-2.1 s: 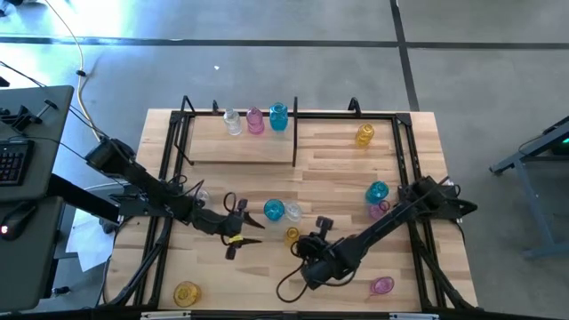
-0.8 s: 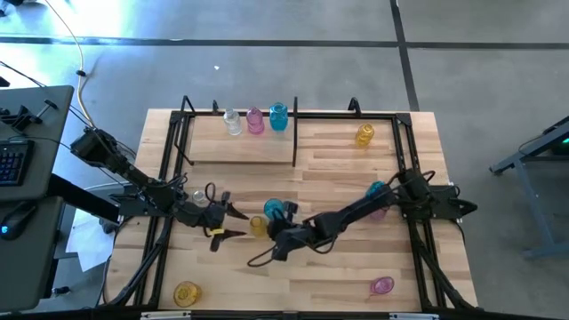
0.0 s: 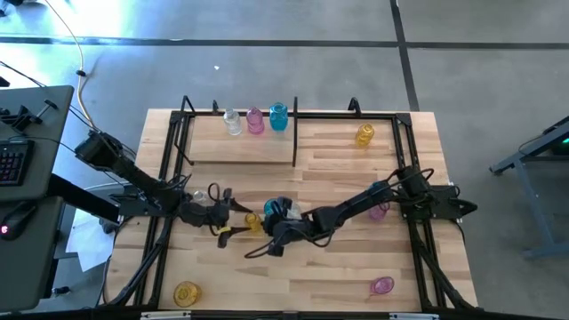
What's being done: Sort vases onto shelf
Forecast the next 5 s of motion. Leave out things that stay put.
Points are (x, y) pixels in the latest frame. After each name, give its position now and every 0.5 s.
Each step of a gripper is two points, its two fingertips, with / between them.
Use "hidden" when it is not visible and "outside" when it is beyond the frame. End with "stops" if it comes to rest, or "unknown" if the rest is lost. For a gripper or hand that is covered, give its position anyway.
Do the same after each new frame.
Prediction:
yellow glass vase: (253, 223) (253, 223) (248, 209) (242, 195) (236, 181) (210, 143) (212, 137) (212, 137) (216, 140) (220, 142) (221, 141)
robot's left gripper: (252, 212)/(251, 228) (254, 211)/(254, 223) (254, 212)/(253, 222) (255, 208)/(254, 218) (234, 171)/(237, 181) (204, 131)/(212, 137) (207, 126)/(215, 130) (207, 127)/(215, 130) (211, 128)/(218, 133) (221, 133)/(226, 138) (218, 129)/(225, 135)

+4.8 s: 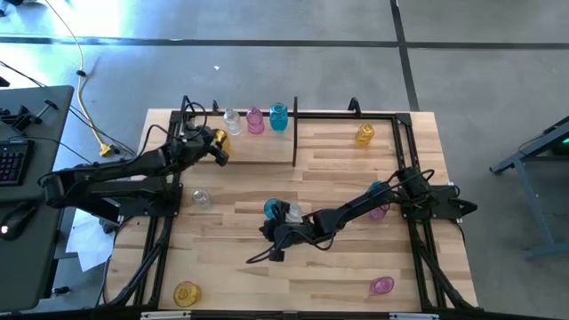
yellow glass vase: (221, 141) (220, 140) (220, 139) (221, 141) (222, 141) (220, 137) (217, 133) (215, 129) (213, 126) stops
robot's left gripper: (219, 130)/(225, 135) (216, 128)/(224, 134) (213, 124)/(222, 131) (230, 150)/(232, 155) (231, 145)/(231, 145) (224, 139)/(224, 139) (219, 143)/(219, 143) (213, 135)/(213, 135) (211, 131)/(211, 131) (218, 135)/(218, 135) (216, 135)/(216, 135)

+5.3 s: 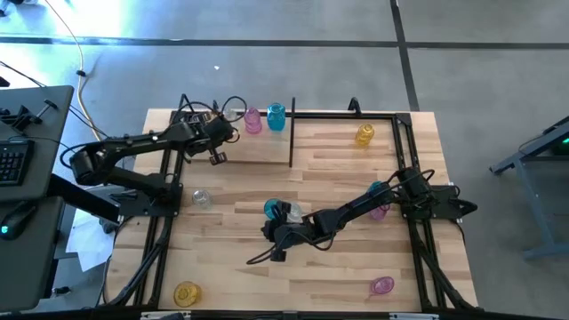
robot's left gripper: (216, 135)/(216, 135) (216, 129)/(216, 129) (212, 126)/(212, 126) (213, 124)/(213, 124) (232, 148)/(232, 148) (244, 166)/(244, 166) (240, 160)/(240, 160) stops
robot's right gripper: (262, 230)/(262, 230) (262, 230)/(262, 230) (262, 231)/(262, 231) (263, 234)/(263, 233) (267, 252)/(267, 252) (259, 240)/(259, 240) (266, 198)/(267, 188) (320, 186)/(327, 172) (368, 180)/(381, 173) (373, 189)/(387, 184) (374, 187)/(379, 185)

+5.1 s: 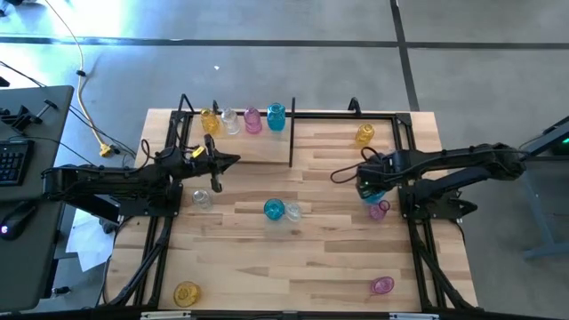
blue glass vase: (374, 192) (347, 187) (303, 167) (279, 154) (273, 150) (269, 147) (271, 145) (274, 142) stops
robot's right gripper: (373, 186)/(378, 184) (351, 182)/(356, 180) (307, 161)/(310, 155) (279, 140)/(280, 134) (270, 142)/(271, 136) (267, 144)/(267, 139) (269, 140)/(270, 135) (271, 138)/(272, 133) (272, 138)/(273, 131) (275, 134)/(275, 130) (271, 145)/(271, 145)

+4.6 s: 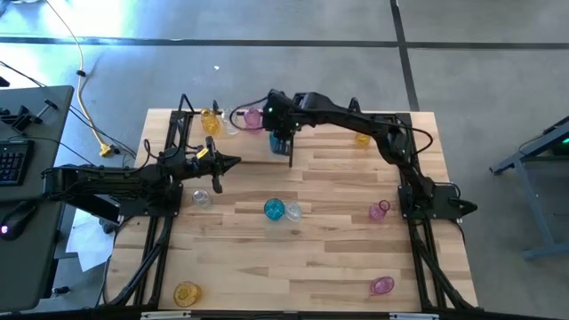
robot's left gripper: (241, 159)/(241, 159) (241, 159)/(241, 159) (242, 163)/(242, 163) (247, 166)/(247, 166) (272, 159)/(272, 159) (282, 149)/(282, 149) (279, 141)/(279, 141) (278, 140)/(278, 140) (279, 142)/(279, 142) (275, 163)/(275, 163) (267, 191)/(267, 191)
robot's right gripper: (275, 136)/(276, 135) (270, 146)/(270, 146) (269, 161)/(269, 161) (284, 168)/(284, 168) (303, 159)/(303, 159) (305, 158)/(305, 158) (306, 159)/(306, 159) (306, 159)/(306, 159) (306, 159)/(306, 159) (304, 167)/(304, 167) (295, 194)/(296, 191)

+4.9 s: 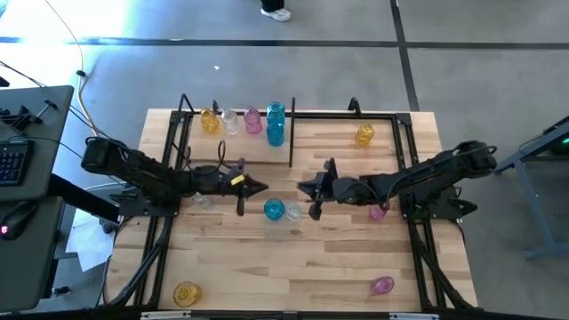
robot's right gripper: (297, 187)/(297, 186) (280, 216)/(282, 202) (271, 212)/(275, 196) (274, 207)/(276, 192) (325, 210)/(328, 205) (364, 211)/(378, 203) (375, 210)/(389, 204) (376, 207)/(387, 202) (368, 208)/(374, 205) (323, 190)/(327, 183) (279, 180)/(280, 173)

